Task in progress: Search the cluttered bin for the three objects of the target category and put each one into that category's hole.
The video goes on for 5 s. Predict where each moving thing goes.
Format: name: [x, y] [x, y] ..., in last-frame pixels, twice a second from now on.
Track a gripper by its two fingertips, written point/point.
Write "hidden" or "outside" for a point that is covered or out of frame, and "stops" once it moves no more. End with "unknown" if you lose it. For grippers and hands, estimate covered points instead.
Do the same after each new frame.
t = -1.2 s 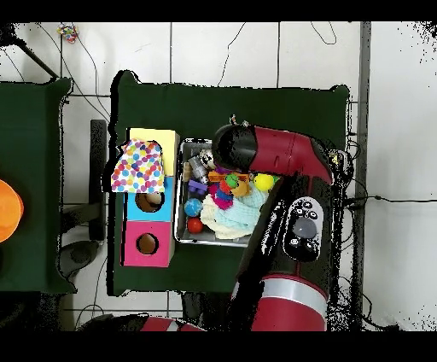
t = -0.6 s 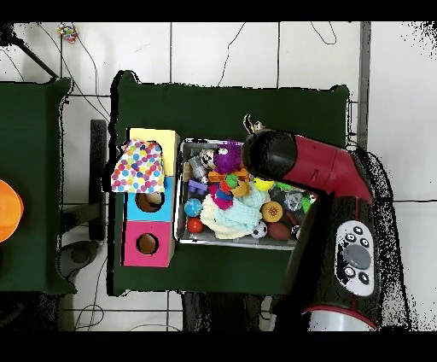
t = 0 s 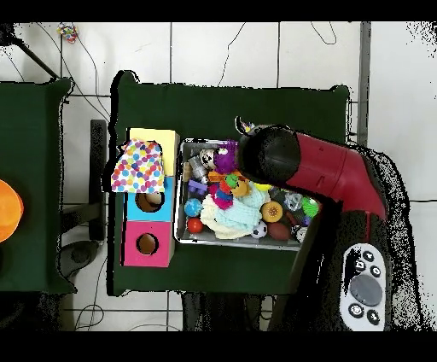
polka-dot napkin: [263, 149] [242, 141] [207, 141] [171, 143] [163, 148] [171, 151] [172, 154] [171, 154] [171, 154] [171, 152] [173, 141]
gripper: [282, 136]/[282, 136] [250, 129]/[250, 129] [210, 132]/[210, 132] [164, 139]/[164, 139] [161, 144]/[161, 144] [174, 148]/[174, 148] [180, 159]/[180, 159] [177, 169]/[177, 169] [166, 176]/[166, 176] [161, 177]/[161, 177] [163, 167]/[163, 167]

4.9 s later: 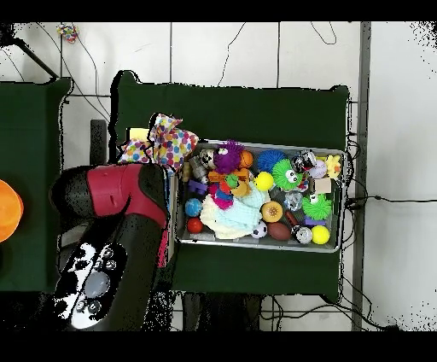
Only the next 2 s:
polka-dot napkin: [173, 143] [173, 133] [164, 127] [159, 130] [158, 132]
gripper: [163, 169]/[163, 169] [163, 158]/[163, 158] [155, 152]/[155, 152] [153, 148]/[153, 148] [155, 148]/[155, 148]

